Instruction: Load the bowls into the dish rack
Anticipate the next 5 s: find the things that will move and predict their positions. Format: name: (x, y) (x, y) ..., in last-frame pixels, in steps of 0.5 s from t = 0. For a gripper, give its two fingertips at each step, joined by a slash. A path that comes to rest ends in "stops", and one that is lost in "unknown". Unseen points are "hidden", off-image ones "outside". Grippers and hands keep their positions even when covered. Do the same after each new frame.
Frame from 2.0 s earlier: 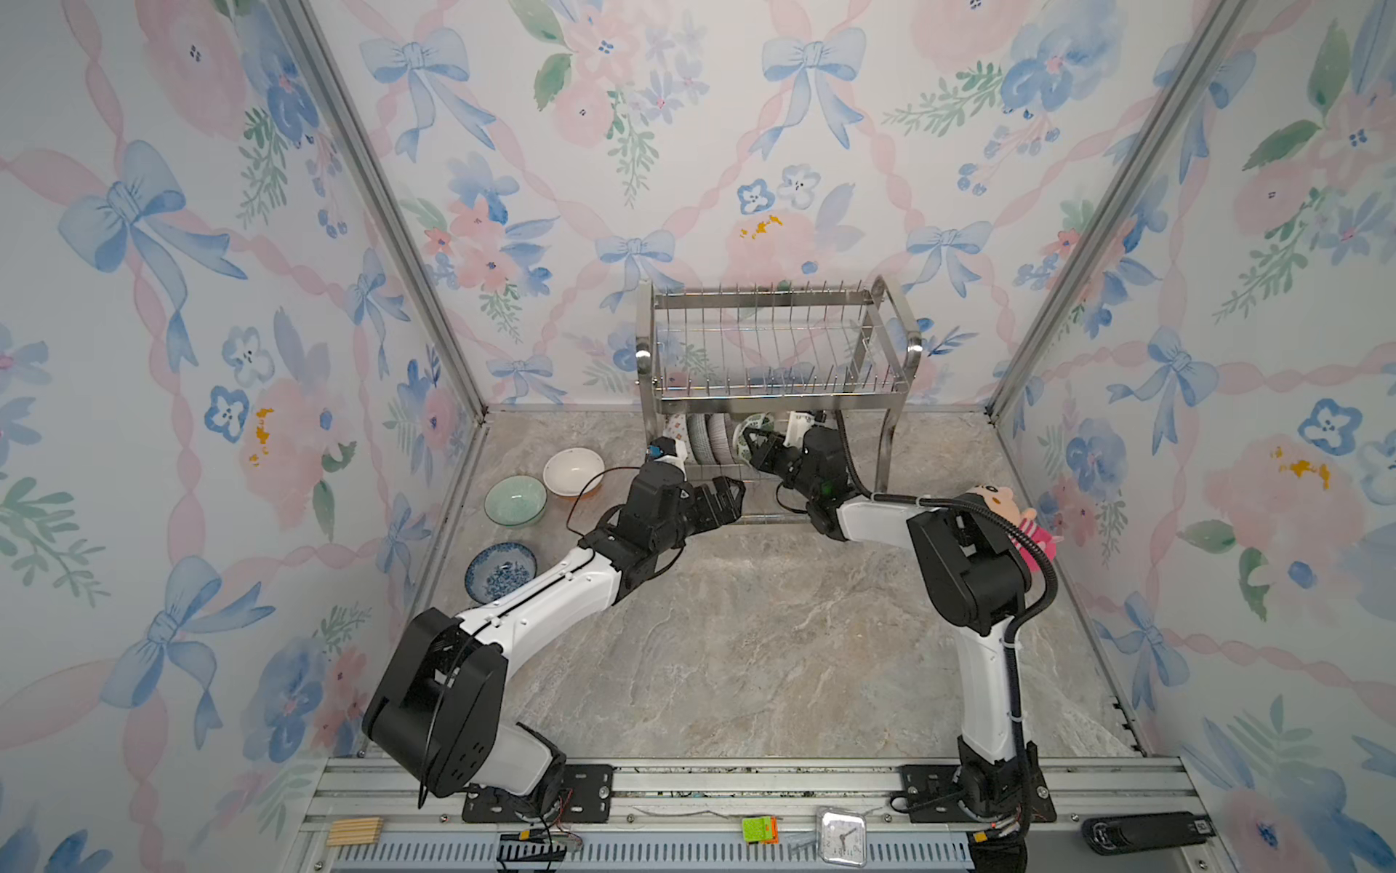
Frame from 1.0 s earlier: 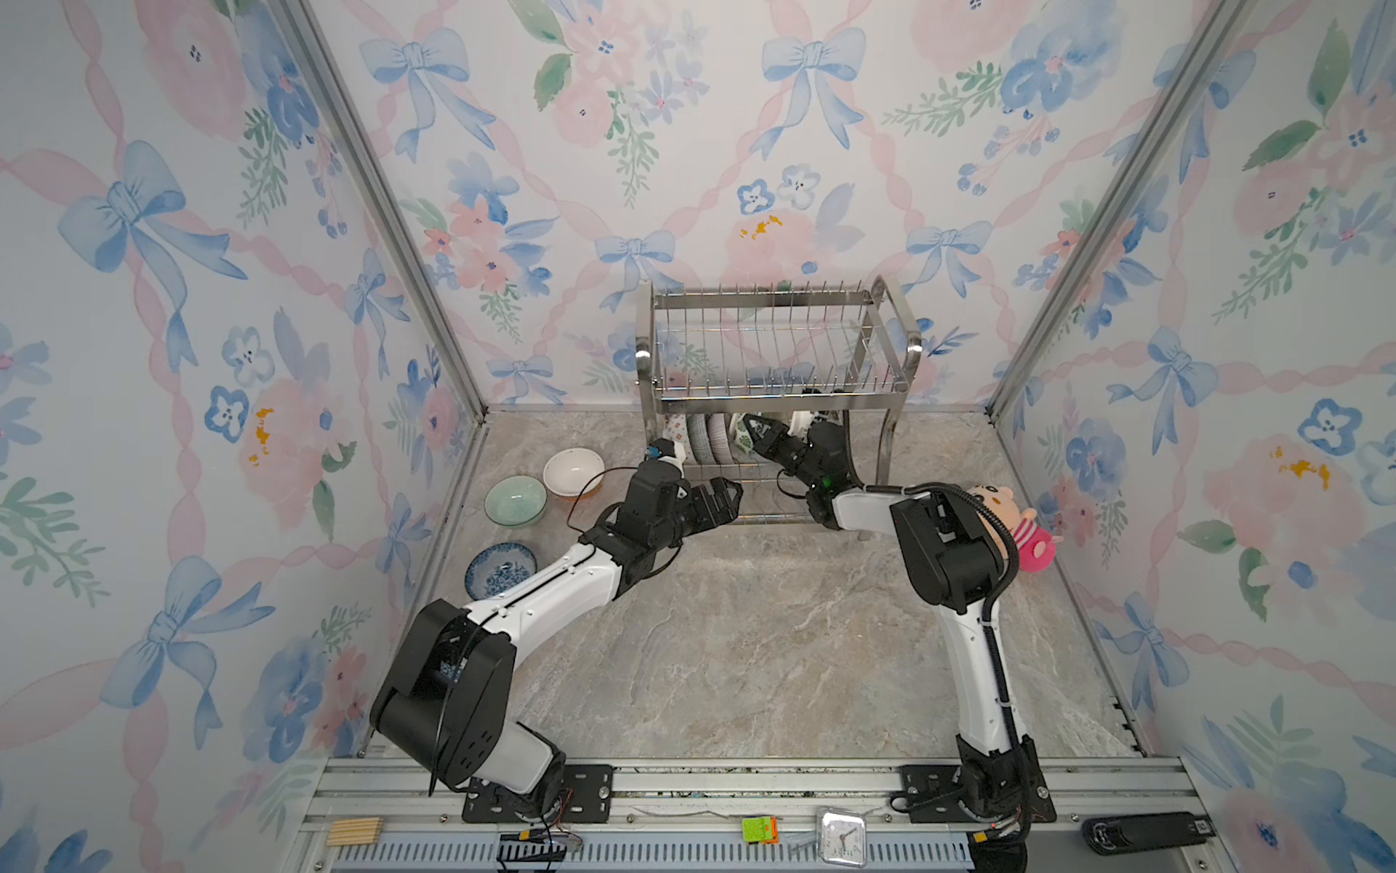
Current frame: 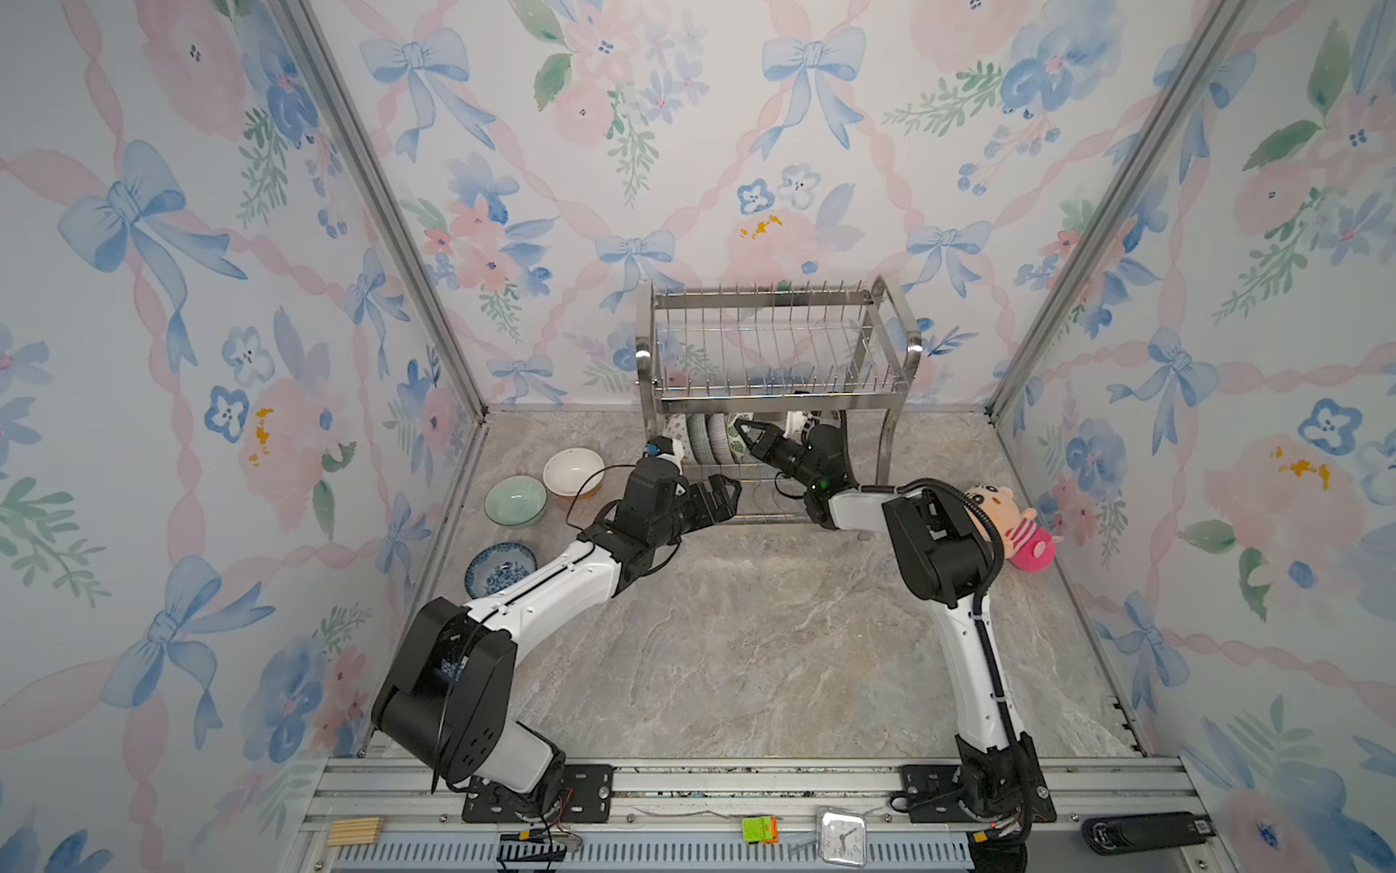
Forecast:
robot's right gripper: (737, 422)/(738, 422) (736, 424)/(737, 425) (734, 427)/(735, 427) (732, 430)/(735, 430) (732, 433)/(736, 433) (733, 436)/(738, 437) (734, 439)/(741, 440) (740, 446)/(747, 447) (745, 454)/(753, 455) (747, 474)/(761, 472) (757, 496)/(799, 486)

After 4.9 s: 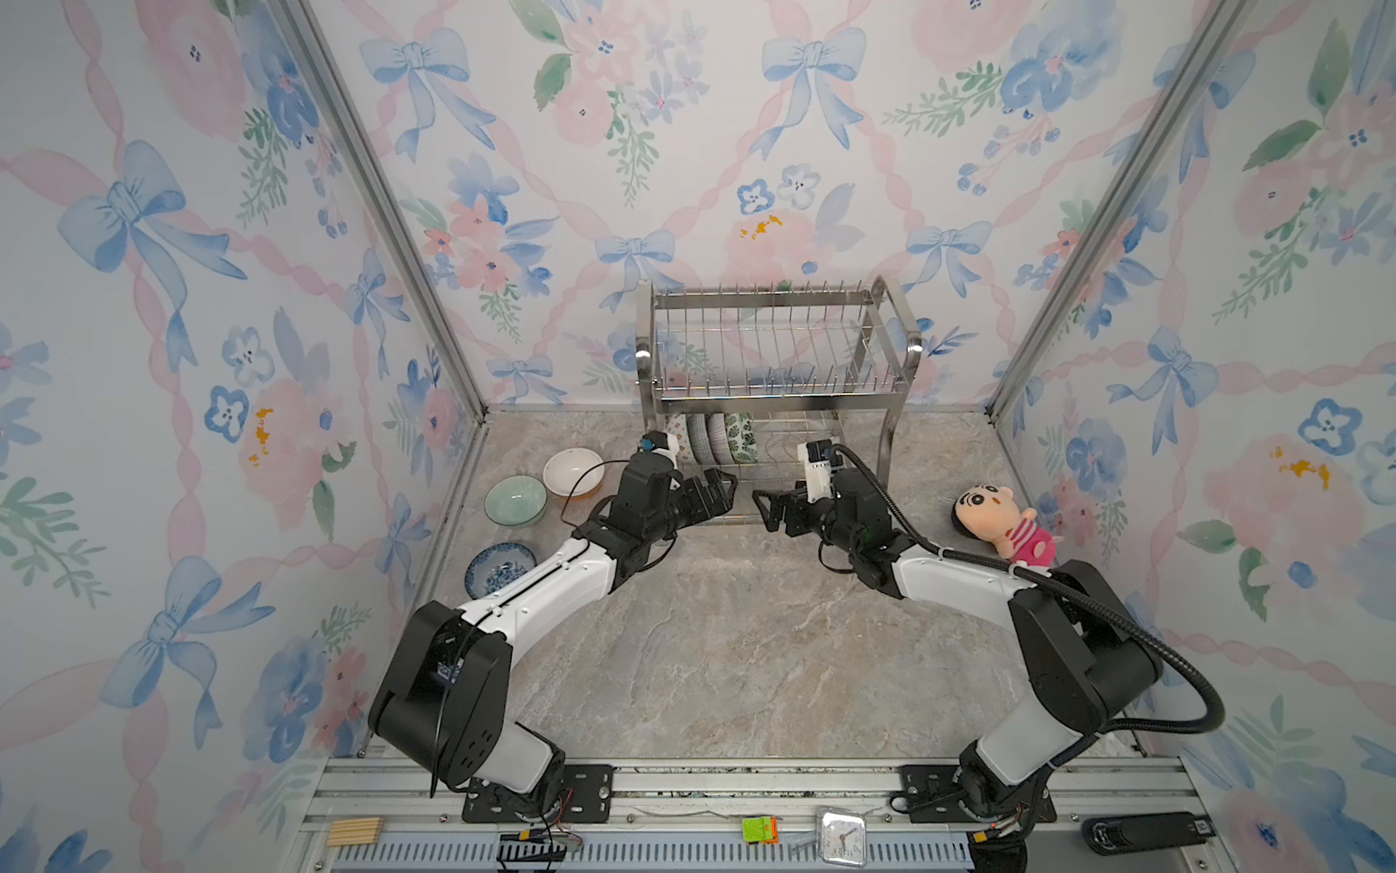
blue and red geometric-patterned bowl: hidden (475, 635) hidden (475, 635) (475, 635) (475, 637) (478, 643) (490, 651) (537, 642) (616, 615) (694, 588)
robot's left gripper: (693, 495)/(736, 480) (681, 488)/(725, 472) (599, 515)/(647, 489) (532, 580)/(581, 543) (495, 626)/(542, 583) (502, 646)/(528, 617) (507, 641)/(524, 623) (517, 631)/(519, 629) (581, 605)/(585, 603) (711, 583)/(715, 583) (764, 574)/(767, 574)
robot's right gripper: (753, 495)/(793, 486) (783, 511)/(831, 500) (790, 532)/(839, 517) (743, 559)/(787, 531) (739, 563)/(782, 534) (754, 548)/(799, 524) (750, 550)/(793, 526) (765, 536)/(811, 515) (775, 529)/(822, 512) (836, 509)/(888, 508) (871, 510)/(925, 516)

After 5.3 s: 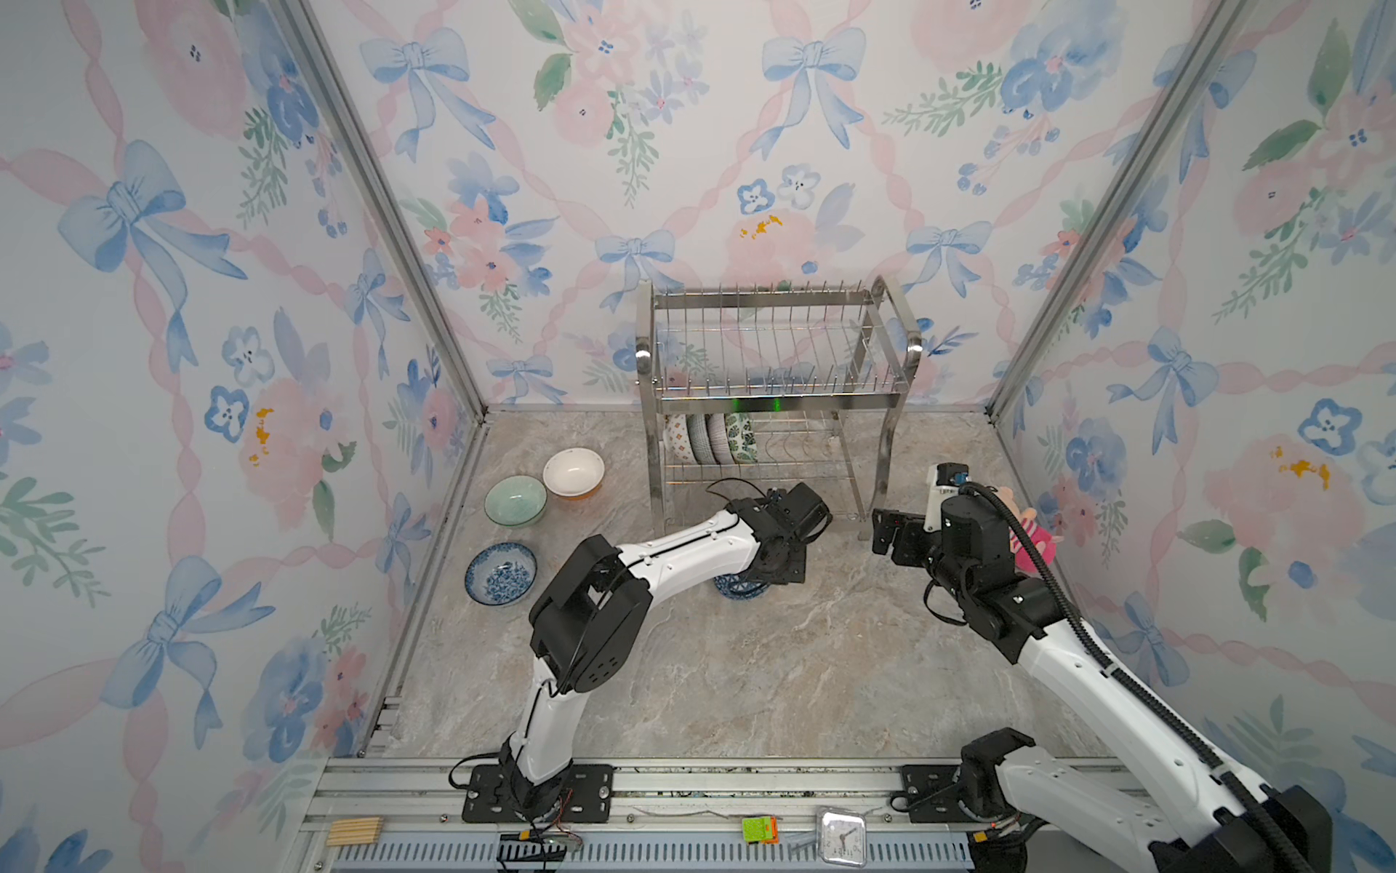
robot's left gripper: (778, 573)/(782, 573) (781, 582)/(798, 585) (781, 574)/(801, 578) (753, 519)/(791, 528) (678, 479)/(741, 491) (639, 509)/(702, 516) (619, 553)/(671, 540) (618, 571)/(662, 549) (616, 570)/(657, 547) (623, 572)/(663, 551) (628, 573)/(666, 553)
robot's right gripper: (876, 513)/(930, 519) (876, 516)/(930, 523) (876, 517)/(929, 525) (867, 520)/(919, 527) (826, 518)/(878, 516) (785, 546)/(837, 532) (738, 574)/(786, 552) (716, 584)/(762, 563) (706, 594)/(748, 573) (713, 594)/(736, 583) (725, 588)/(729, 586)

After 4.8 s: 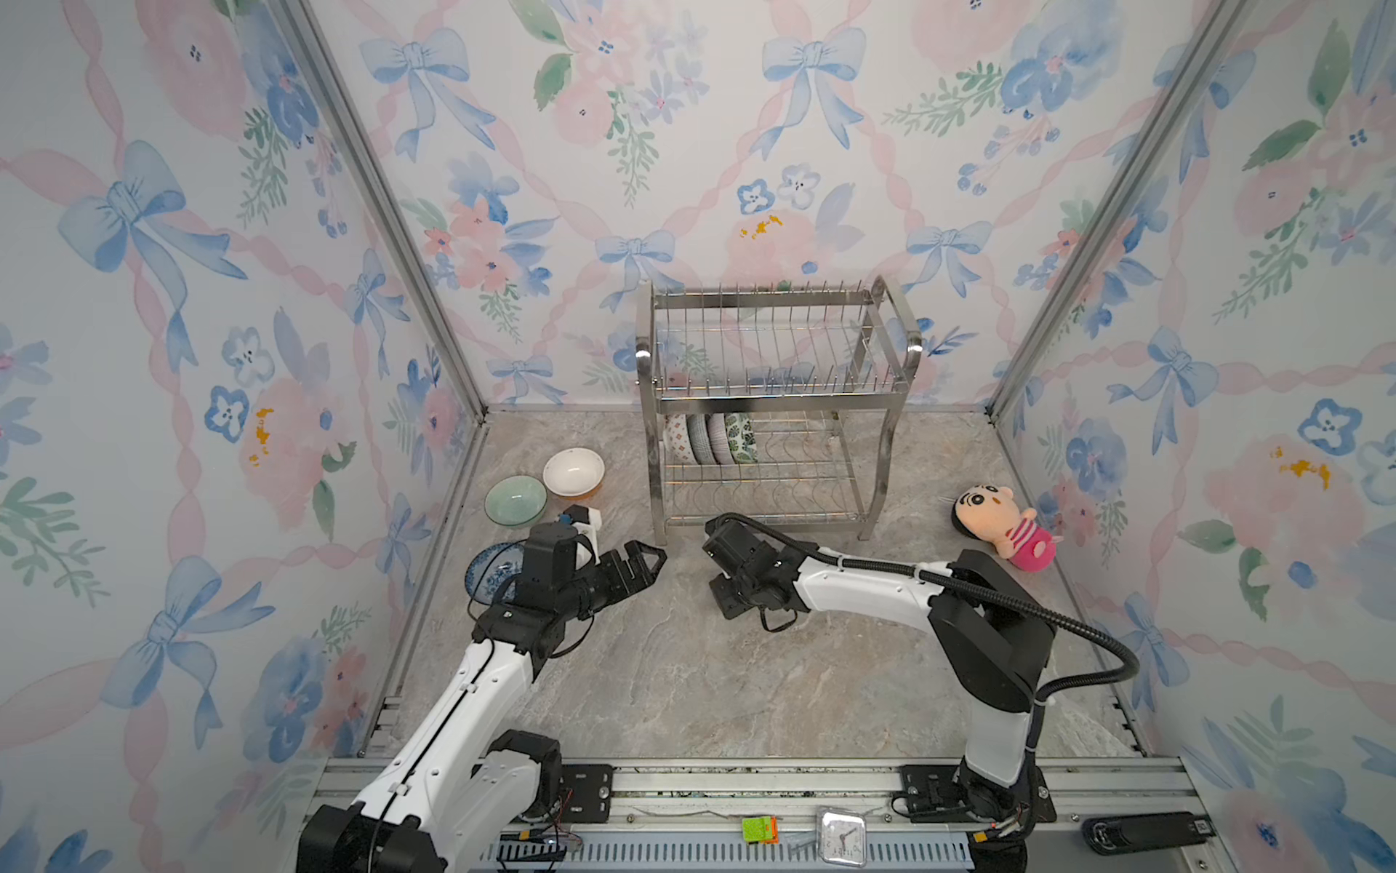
blue and red geometric-patterned bowl: hidden (768, 565) (798, 502) (820, 473) (799, 461) (793, 453) (781, 445) (770, 441) (763, 437) stops
robot's left gripper: (626, 576)/(664, 555) (632, 568)/(669, 550) (659, 562)/(697, 550) (695, 541)/(736, 532) (703, 529)/(745, 519) (704, 524)/(747, 512) (709, 513)/(751, 502) (709, 502)/(756, 496) (707, 495)/(758, 495) stops
robot's right gripper: (724, 592)/(732, 588) (731, 585)/(735, 582) (768, 513)/(771, 512) (788, 479)/(791, 480) (768, 459)/(772, 459) (765, 445)/(768, 446) (762, 435)/(764, 436) (755, 422)/(756, 422) stops

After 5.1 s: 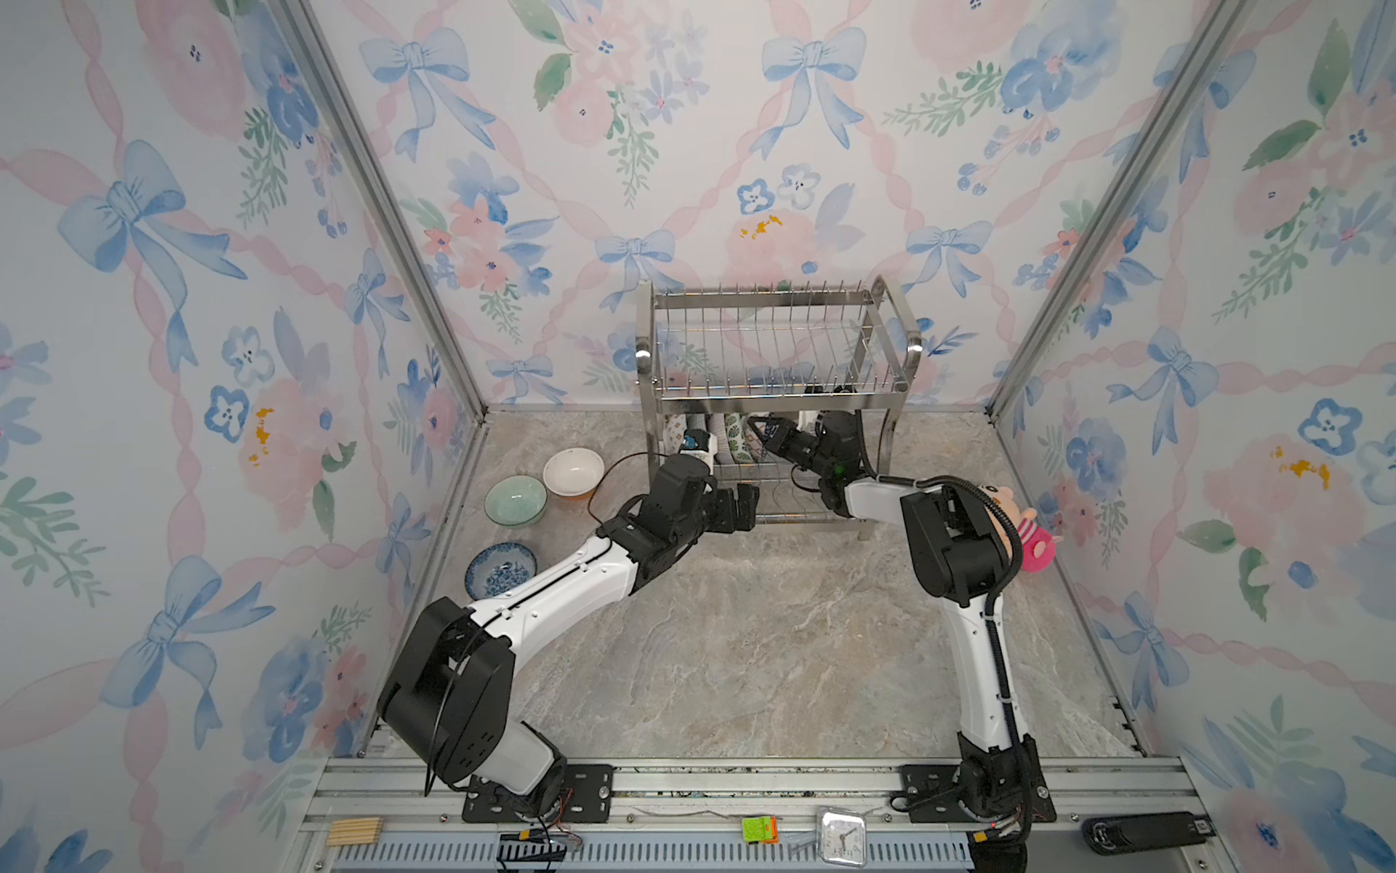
robot's left gripper: (707, 490)/(759, 493) (706, 490)/(758, 493) (705, 490)/(757, 493) (702, 490)/(755, 493) (696, 494)/(749, 497) (685, 491)/(740, 492) (674, 498)/(729, 499) (643, 505)/(699, 500) (576, 514)/(631, 495) (522, 562)/(570, 525) (509, 572)/(554, 542)
robot's right gripper: (751, 419)/(752, 420) (750, 421)/(751, 422) (749, 420)/(752, 422) (751, 420)/(756, 423) (758, 425)/(764, 428) (755, 439)/(762, 442) (764, 452)/(773, 454) (764, 479)/(778, 480) (741, 504)/(779, 488) (722, 530)/(766, 501) (717, 531)/(765, 502)

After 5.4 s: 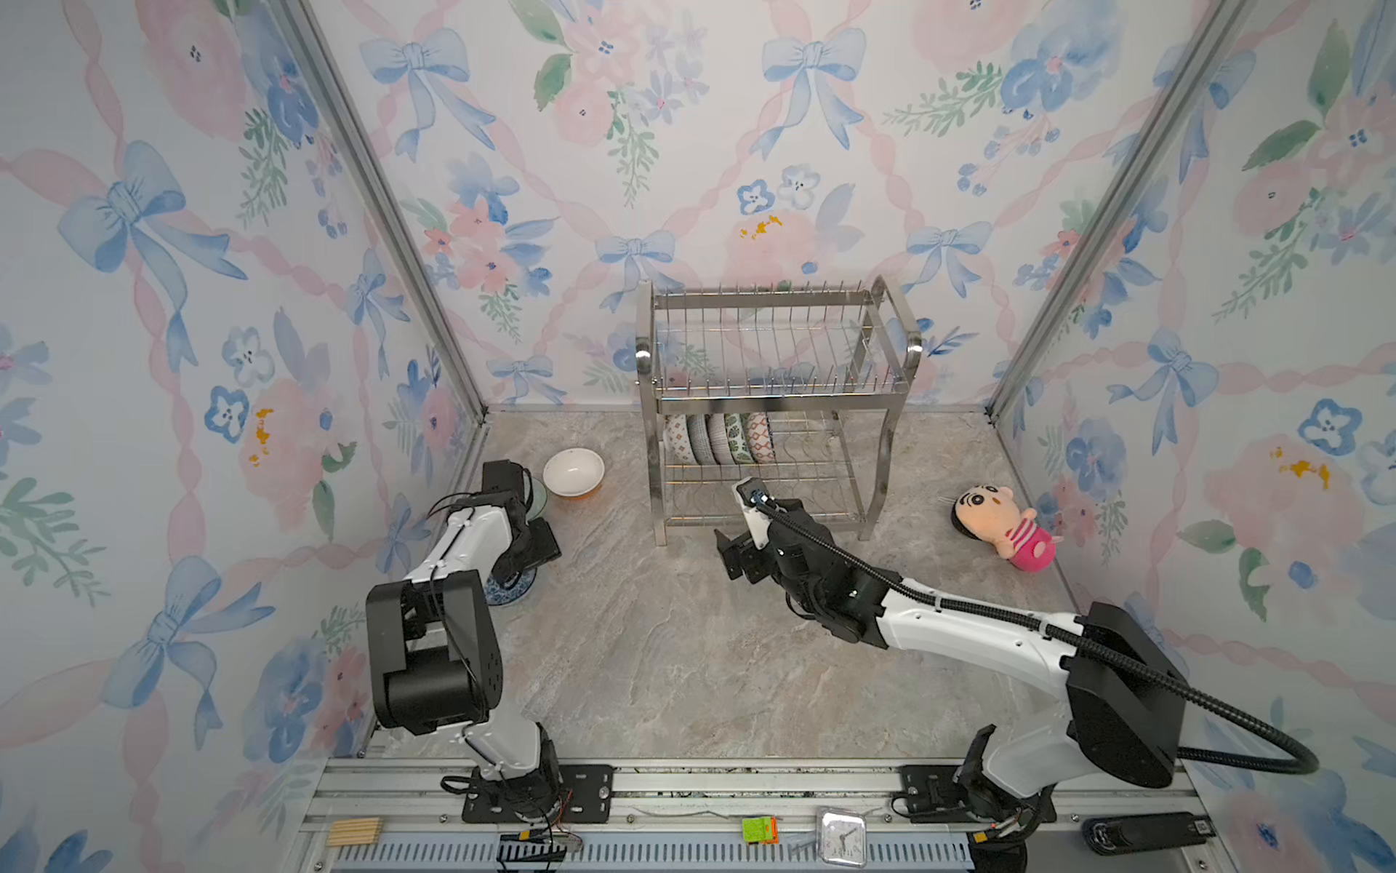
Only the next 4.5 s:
blue and white floral bowl: (502, 572) (499, 573) (508, 573) (555, 576) (654, 585) (709, 584) (720, 576) (731, 568) stops
robot's left gripper: (517, 571)/(551, 555) (522, 572)/(540, 564) (531, 568)/(535, 567) (580, 565)/(584, 565) (705, 601)/(709, 602) (757, 582)/(760, 583) (756, 576)/(773, 582) (728, 530)/(784, 542) (629, 524)/(691, 528) (600, 577)/(648, 560)
robot's right gripper: (716, 533)/(765, 504) (719, 538)/(767, 509) (724, 536)/(773, 510) (751, 512)/(802, 494) (813, 503)/(867, 499) (864, 507)/(919, 513) (865, 526)/(920, 530) (856, 532)/(910, 534) (768, 549)/(819, 535) (688, 582)/(736, 559)

